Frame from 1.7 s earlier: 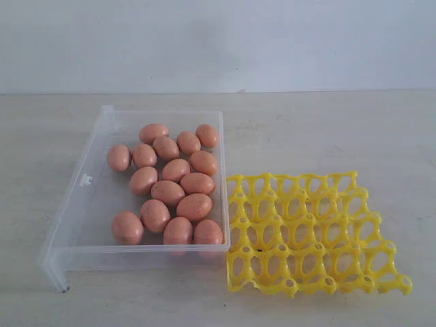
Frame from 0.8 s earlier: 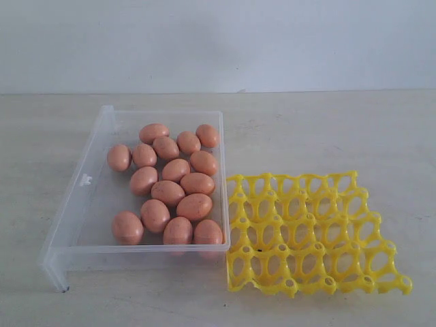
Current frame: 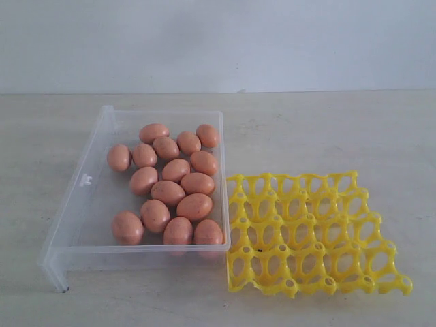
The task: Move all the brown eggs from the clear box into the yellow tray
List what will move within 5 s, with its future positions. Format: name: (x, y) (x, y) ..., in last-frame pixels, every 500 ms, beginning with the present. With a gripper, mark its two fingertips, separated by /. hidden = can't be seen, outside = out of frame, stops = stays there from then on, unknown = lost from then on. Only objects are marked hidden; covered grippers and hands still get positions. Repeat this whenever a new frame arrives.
brown egg: (168, 193) (168, 193) (168, 193) (168, 193) (168, 193) (168, 193) hidden (185, 135) (305, 71) (270, 152) (254, 162)
brown egg: (127, 228) (127, 228) (127, 228) (127, 228) (127, 228) (123, 230) (114, 234) (145, 224) (156, 211) stops
brown egg: (144, 181) (144, 181) (144, 181) (144, 181) (144, 181) (142, 180) (138, 179) (138, 179) (139, 180) (150, 186) (154, 187)
brown egg: (155, 215) (155, 215) (155, 215) (155, 215) (155, 215) (153, 216) (147, 218) (154, 200) (163, 187) (177, 191) (179, 192)
brown egg: (176, 171) (176, 171) (176, 171) hidden hidden hidden hidden (183, 164) stops
brown egg: (198, 184) (198, 184) (198, 184) (198, 184) (198, 184) (200, 184) (206, 185) stops
robot's right gripper: outside outside (211, 120)/(211, 120) (177, 184)/(192, 157) (162, 190)/(170, 161) (160, 212)/(173, 186) (152, 203)/(166, 183) (140, 136)/(166, 125) (274, 46)/(300, 47) (256, 159)/(262, 151) (228, 176)/(237, 163)

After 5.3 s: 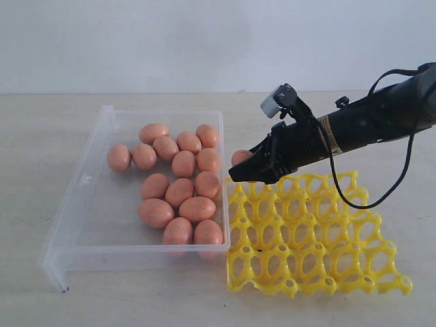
brown egg: (246, 166) (247, 168) (247, 169) (250, 175) (254, 181) stops
brown egg: (156, 213) (156, 213) (156, 213) (156, 213) (156, 213) (156, 213) (156, 213) (156, 213) (154, 212) (157, 177) (166, 89)
robot's right gripper: (231, 175)/(241, 162) (232, 177)/(242, 164) (232, 177)/(243, 164) (234, 177)/(245, 164) (233, 176)/(248, 160) (215, 76)/(218, 74) (192, 109)/(192, 109) (132, 185)/(146, 169) (138, 226)/(159, 200) (141, 229)/(158, 207) (136, 180)/(159, 160)

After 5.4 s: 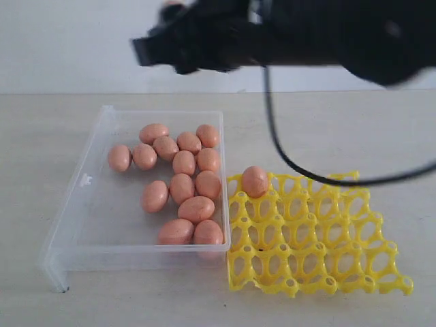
brown egg: (174, 19) (235, 65) (295, 110) (291, 130) (286, 149) (283, 161) (282, 169) (285, 181) stops
robot's right gripper: (156, 42)/(194, 32) (248, 55)/(275, 48) (280, 117)/(288, 111) (275, 164)/(282, 152) (268, 169)/(276, 154) (271, 174)/(279, 160) (270, 173)/(278, 160) (268, 173)/(278, 161) (169, 72)/(169, 72) (112, 91)/(112, 91) (197, 126)/(197, 125)

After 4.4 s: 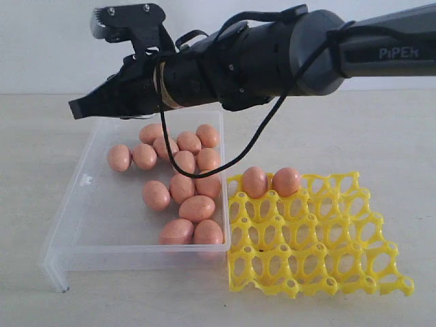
brown egg: (156, 195) (156, 195) (156, 195) (156, 199) (160, 202) (160, 197) (126, 153) (198, 142) (298, 141) (328, 174) (326, 170)
robot's right gripper: (105, 100)/(105, 100) (196, 98)/(197, 98) (124, 152)/(143, 139) (131, 203)/(161, 184) (137, 212)/(163, 195) (139, 209)/(161, 194) (104, 140)/(130, 131) (185, 91)/(216, 88) (318, 81)/(334, 83) (303, 165)/(317, 155) (306, 157)/(323, 148)

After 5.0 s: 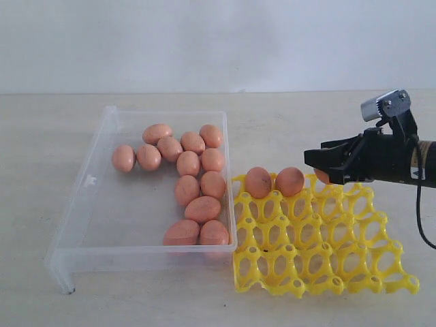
brown egg: (258, 183) (258, 183) (258, 183) (258, 183) (258, 186) (258, 188) (257, 190) (255, 193) (255, 200) (255, 204) (255, 204)
brown egg: (290, 182) (290, 182) (290, 182) (287, 182) (286, 185) (287, 187) (287, 189) (286, 192) (287, 199) (287, 204) (287, 204)
brown egg: (326, 170) (324, 165) (320, 164) (311, 169) (310, 173) (310, 176) (310, 178) (312, 183) (315, 194) (317, 201) (317, 201)
yellow egg tray: (315, 234) (315, 234) (315, 234) (314, 234) (315, 238) (315, 243) (315, 245) (314, 248) (314, 258) (315, 264) (315, 264)
robot's right gripper: (306, 157)/(323, 148) (304, 154)/(320, 145) (298, 151)/(313, 141) (294, 157)/(309, 147) (290, 162)/(306, 153) (288, 167)/(303, 157) (285, 167)/(301, 159) (287, 175)/(302, 167) (282, 180)/(306, 167) (282, 73)/(283, 73) (376, 27)/(376, 27)

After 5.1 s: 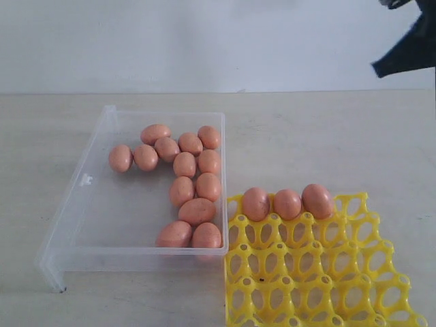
brown egg: (255, 204) (255, 204) (255, 204) (255, 204) (255, 204) (255, 202) (255, 195) (255, 190) stops
brown egg: (287, 204) (287, 204) (287, 204) (287, 204) (287, 204) (286, 202) (285, 195) (284, 190) stops
brown egg: (317, 201) (317, 201) (317, 201) (317, 201) (317, 201) (317, 201) hidden hidden (314, 187) stops
yellow egg tray: (315, 264) (315, 264) (315, 264) (315, 264) (315, 264) (314, 262) (312, 251) (311, 245) stops
robot's right gripper: (428, 31)/(428, 31) (329, 171)/(329, 171) (338, 238)/(338, 238) (323, 253)/(323, 253) (316, 235)/(316, 235) (290, 233)/(290, 233) (297, 266)/(297, 266) (294, 250)/(294, 250) (238, 143)/(238, 143) (176, 184)/(178, 180) (199, 226)/(197, 201)

